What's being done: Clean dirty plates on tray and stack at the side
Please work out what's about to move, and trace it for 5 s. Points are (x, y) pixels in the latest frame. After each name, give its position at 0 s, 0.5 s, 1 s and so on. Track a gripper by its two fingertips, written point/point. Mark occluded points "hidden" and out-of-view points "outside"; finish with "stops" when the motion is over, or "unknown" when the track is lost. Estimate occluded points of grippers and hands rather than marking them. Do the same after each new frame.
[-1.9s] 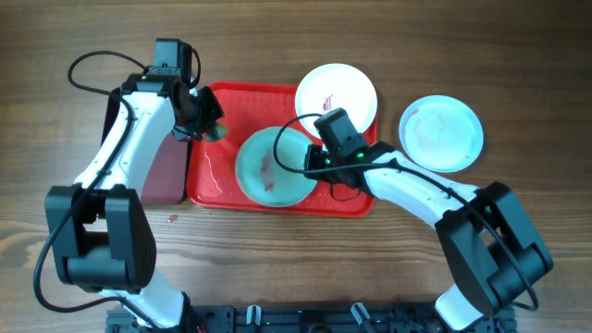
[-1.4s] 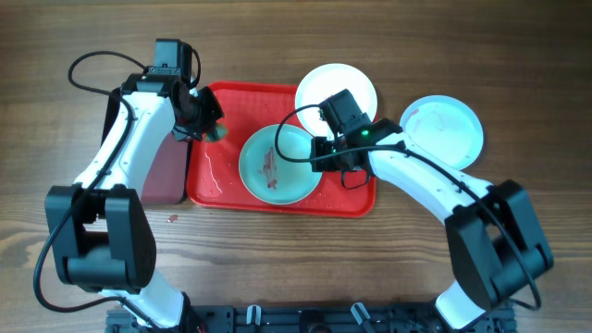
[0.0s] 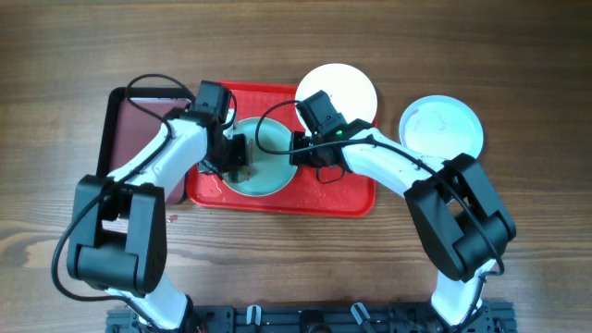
green and yellow sponge: (243, 170) (250, 164) (243, 158) (262, 152) (267, 153) (267, 173) (247, 162) (242, 176) (256, 181) (253, 173) (275, 165)
robot's left gripper: (239, 164)/(240, 164) (254, 153)/(254, 153) (227, 151)/(227, 151) (275, 171)/(275, 171) (248, 148)/(248, 148) (251, 176)/(251, 176) (245, 158)/(245, 158) (247, 173)/(247, 173) (248, 178)/(249, 178) (228, 154)/(229, 154) (274, 160)/(274, 160)

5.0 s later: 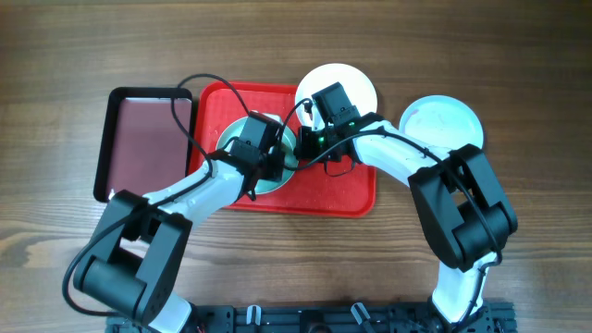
teal plate: (256, 154) (258, 154) (257, 157) (258, 157) (258, 158) (258, 158) (254, 159) (255, 155) (275, 132) (290, 120) (298, 107)
green and yellow sponge: (275, 165) (240, 153) (246, 172) (261, 162) (249, 162) (265, 148) (229, 123) (216, 115) stops
robot's left gripper: (274, 160)/(274, 160) (241, 144)/(242, 144) (254, 179)/(254, 179) (261, 148)/(261, 148) (251, 175)/(251, 175) (261, 148)/(261, 148) (227, 101)/(227, 101) (217, 104)/(217, 104) stops
robot's right gripper: (295, 153)/(296, 153) (295, 153)/(295, 153) (294, 154)/(294, 154) (294, 155)/(294, 155) (294, 154)/(294, 154) (294, 156)/(295, 156) (295, 156)/(295, 156) (290, 160)/(290, 160) (321, 128)/(321, 128) (329, 108)/(329, 107) (325, 89)/(325, 89)

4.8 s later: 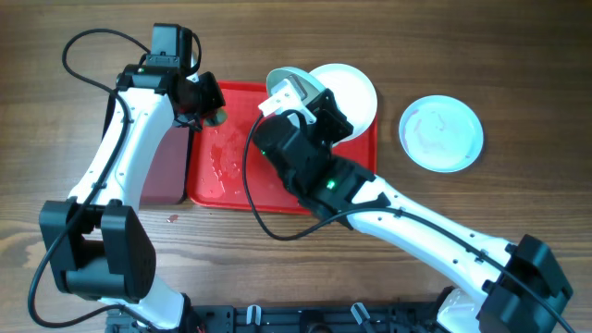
teal plate: (298, 105) (299, 110) (297, 117) (283, 135) (358, 118) (438, 101) (441, 133) stops
white plate: (336, 103) (336, 103) (336, 103) (336, 103) (336, 103) (336, 103) (336, 103) (336, 103) (337, 108) (334, 124) (327, 135)
robot's right gripper: (328, 91)/(329, 91) (324, 91)/(324, 91) (314, 105)/(314, 105) (305, 122)/(305, 122) (373, 103)/(374, 103) (489, 125)/(489, 125) (467, 131)/(483, 145) (369, 99)/(382, 105) (361, 125)/(366, 127) (321, 156)/(326, 157) (276, 161)/(282, 160)

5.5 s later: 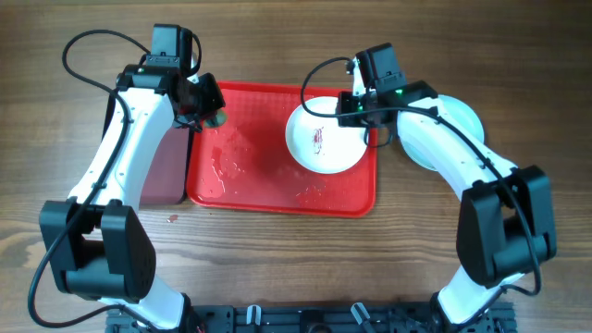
white plate: (327, 135) (331, 132) (331, 132) (331, 132) (331, 132) (331, 132) (305, 141) (284, 143) (270, 144) (269, 148) (268, 151)
green and yellow sponge: (215, 117) (215, 117) (215, 117) (215, 117) (215, 117) (215, 117) (215, 117) (215, 123) (223, 136) (247, 151) (263, 159)
robot's left gripper: (214, 106)/(214, 106) (214, 106)/(214, 106) (214, 106)/(214, 106) (214, 106)/(214, 106) (214, 106)/(214, 106) (214, 106)/(214, 106) (214, 106)/(214, 106) (214, 108)/(214, 108) (223, 126)/(223, 126) (251, 150)/(251, 150) (279, 157)/(279, 157)
robot's right gripper: (337, 112)/(351, 112) (350, 124)/(364, 121) (326, 144)/(338, 141) (320, 152)/(329, 150) (344, 111)/(359, 109) (358, 117)/(373, 114) (341, 131)/(343, 131) (310, 141)/(313, 142) (308, 144)/(308, 144) stops

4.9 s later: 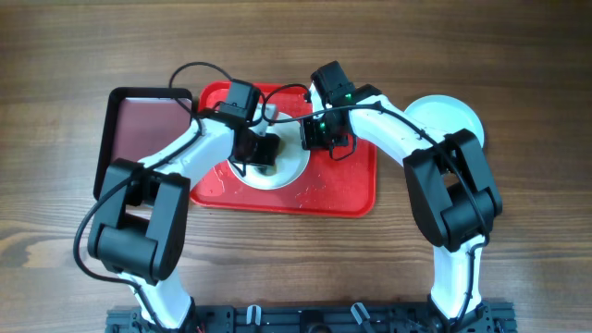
green and yellow sponge: (267, 163) (253, 151) (260, 165) (261, 157) (265, 169) (277, 156) (249, 161) (274, 162) (251, 152) (261, 168) (240, 159)
robot's left gripper: (275, 157)/(275, 157) (244, 139)/(244, 139) (279, 160)/(279, 160) (238, 155)/(238, 155) (266, 170)/(266, 170) (283, 139)/(283, 139) (251, 160)/(251, 160) (281, 154)/(281, 154) (238, 152)/(239, 152) (275, 162)/(276, 162) (231, 164)/(231, 164)

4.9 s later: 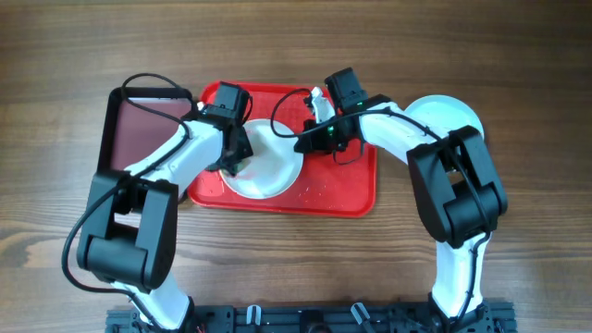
white plate: (262, 158) (265, 154) (292, 129) (316, 107) (317, 102) (325, 110) (356, 118) (388, 123) (420, 128) (439, 131) (439, 131)
green and yellow sponge: (235, 163) (260, 143) (237, 131) (218, 121) (218, 121) (218, 121) (214, 120) (202, 117) (190, 114) (176, 126) (161, 155)
robot's left gripper: (230, 158)/(230, 158) (267, 142)/(267, 142) (219, 111)/(219, 111) (220, 113)/(220, 113) (220, 112)/(220, 112) (220, 111)/(220, 111) (218, 111)/(219, 111) (220, 110)/(220, 110) (190, 95)/(190, 95) (156, 103)/(156, 103) (146, 150)/(175, 143)
robot's right gripper: (297, 149)/(298, 149) (300, 150)/(300, 150) (337, 133)/(337, 133) (347, 103)/(347, 103) (347, 92)/(347, 92) (337, 123)/(337, 123) (466, 121)/(467, 122) (477, 148)/(491, 159) (445, 122)/(462, 139) (433, 123)/(450, 138) (433, 123)/(451, 138)

